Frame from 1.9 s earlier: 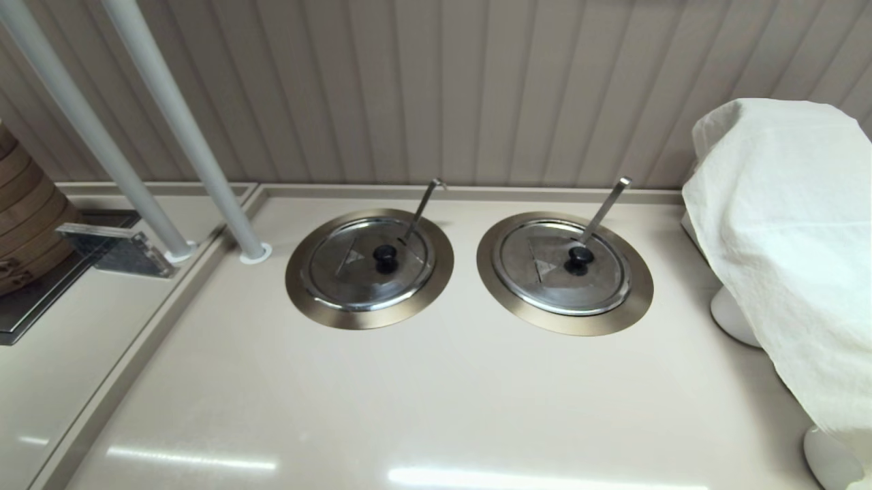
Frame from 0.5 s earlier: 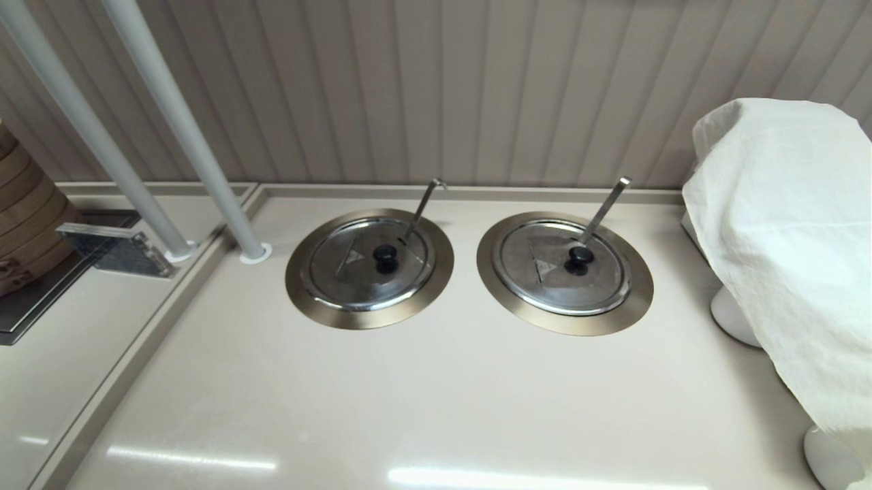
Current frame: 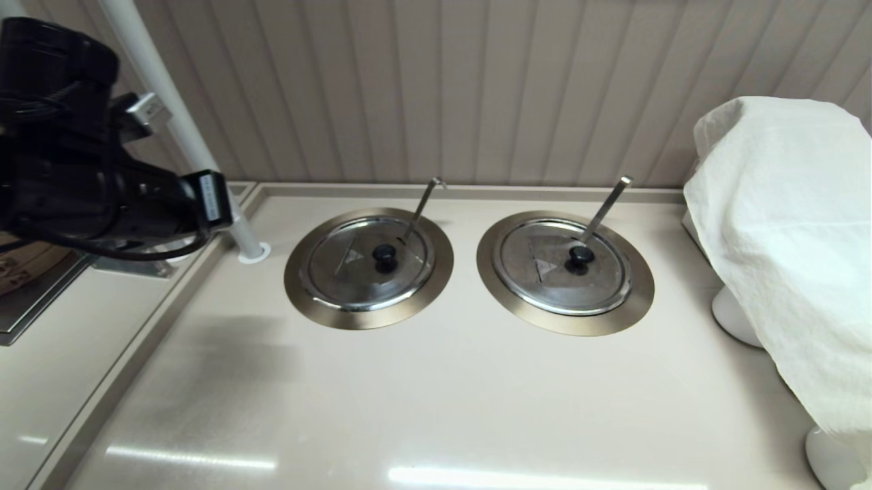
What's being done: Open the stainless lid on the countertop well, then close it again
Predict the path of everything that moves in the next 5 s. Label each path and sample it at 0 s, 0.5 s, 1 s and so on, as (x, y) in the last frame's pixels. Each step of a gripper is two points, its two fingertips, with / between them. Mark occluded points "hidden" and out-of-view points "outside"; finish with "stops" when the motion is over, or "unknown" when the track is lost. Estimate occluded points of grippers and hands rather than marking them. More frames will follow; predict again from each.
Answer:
robot's left gripper: (233, 217)/(235, 216) (328, 188)/(330, 187) (358, 213)/(360, 212) (369, 228)/(382, 227) (355, 232)/(395, 231) (357, 238)/(406, 236) (356, 246)/(408, 245) (352, 242)/(405, 240) (352, 247)/(404, 246) (346, 245)/(398, 244) (339, 243)/(391, 241)

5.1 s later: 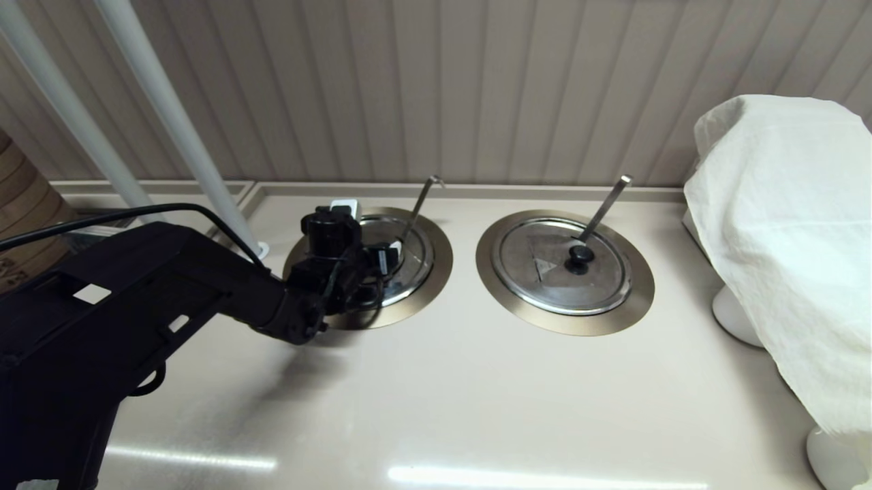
hinged stainless lid with black knob: (371, 250) (365, 244) (356, 238) (342, 235) (337, 235) (337, 235) (333, 237) (323, 240) (319, 243) stops
robot's left gripper: (338, 243)/(391, 240) (333, 233)/(387, 229) (317, 225)/(371, 220) (280, 213)/(335, 204) (251, 181)/(310, 169) (260, 145)/(323, 128) (345, 198)/(403, 190) (318, 196)/(377, 195) (348, 190)/(404, 194) (386, 210)/(438, 218) (395, 203)/(445, 208)

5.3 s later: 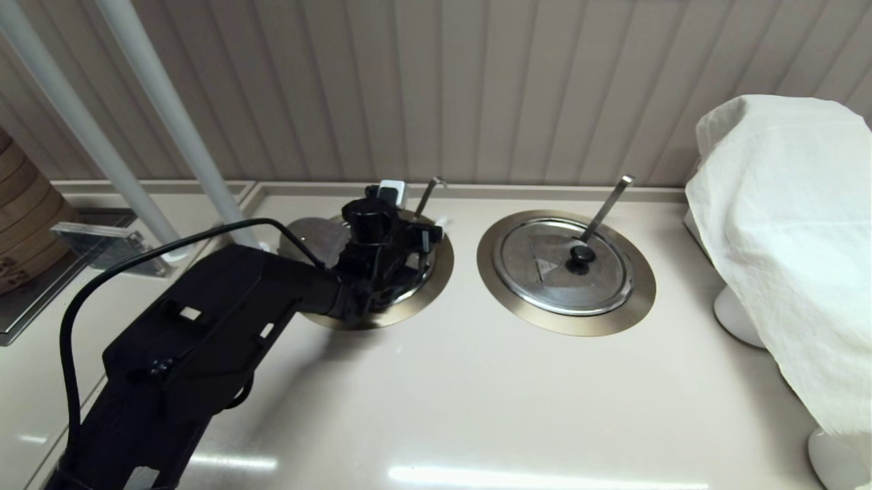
steel ladle with hooked handle: (411, 229) (411, 229) (409, 227) (391, 222) (372, 219) (369, 222) (372, 229) (378, 210) (364, 221) (370, 218) (367, 214)
robot's left gripper: (398, 210)/(448, 215) (411, 208)/(441, 210) (425, 208)/(430, 209) (401, 202)/(404, 202) (379, 203)/(383, 203) (374, 200)/(377, 201) (387, 211)/(391, 212) (394, 192)/(397, 192) (375, 200)/(379, 201) (385, 206)/(389, 207) (380, 188)/(383, 188)

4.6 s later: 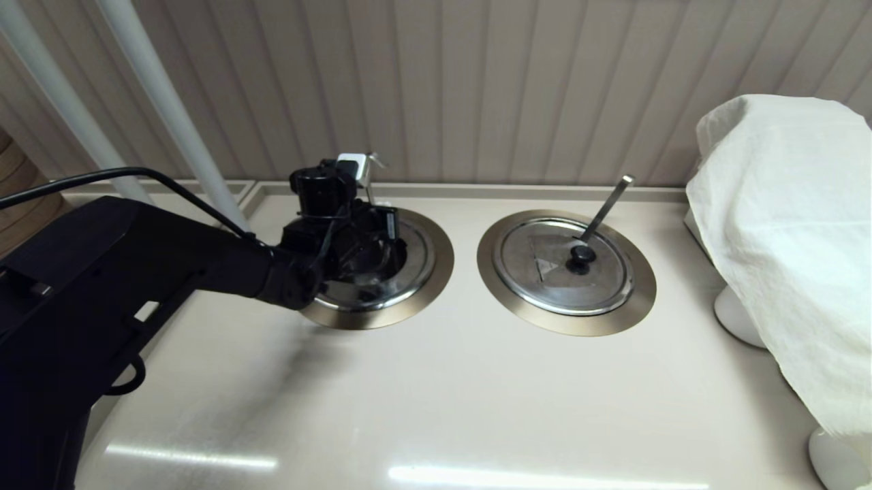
steel ladle with hooked handle: (372, 216) (366, 214) (374, 223) (374, 220) (373, 215) (373, 213) (380, 229) (386, 245) (390, 264) stops
robot's left gripper: (386, 201)/(390, 201) (377, 191)/(380, 191) (384, 209)/(387, 209) (387, 191)/(390, 191) (387, 194)/(391, 194) (384, 186)/(388, 186) (370, 184)/(404, 186) (373, 199)/(418, 205) (383, 221)/(431, 240) (367, 221)/(413, 244) (377, 236)/(421, 262)

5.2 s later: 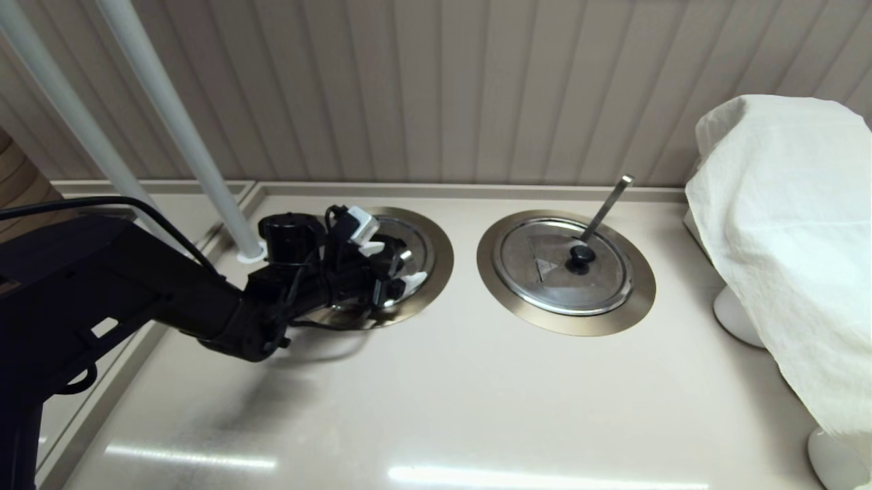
hinged stainless lid with black knob: (316, 245) (316, 245) (316, 245) (316, 245) (316, 245) (316, 245) (316, 245) (317, 244) (334, 238) (348, 242) (360, 249)
steel ladle with hooked handle: (386, 268) (370, 270) (364, 282) stops
robot's left gripper: (383, 241)/(425, 270) (337, 236)/(378, 263) (329, 257)/(370, 285) (318, 257)/(355, 289) (278, 241)/(319, 264) (256, 205)/(300, 180) (278, 235)/(323, 216) (282, 240)/(327, 221) (313, 220)/(358, 195) (336, 204)/(381, 173) (266, 180)/(315, 167)

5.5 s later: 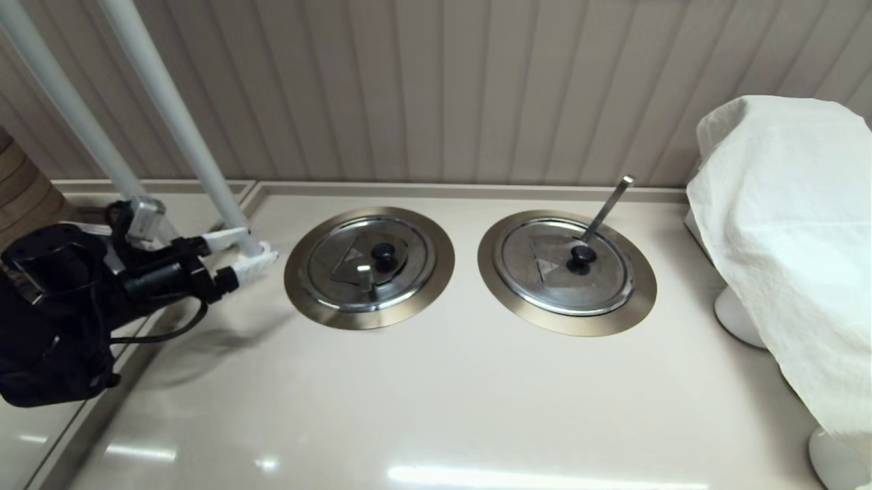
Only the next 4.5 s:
steel ladle with hooked handle: (371, 282) (371, 282) (371, 282) (375, 280) (380, 278) (383, 276) (385, 272) (389, 270) (392, 268) (399, 265)
robot's left gripper: (250, 224)/(279, 247) (311, 261)/(332, 295) (342, 246)/(365, 280) (372, 229)/(405, 258) (388, 226)/(424, 254) (400, 225)/(436, 254) (401, 216)/(439, 243) (406, 213)/(446, 241) (407, 206)/(449, 231) (416, 205)/(459, 228)

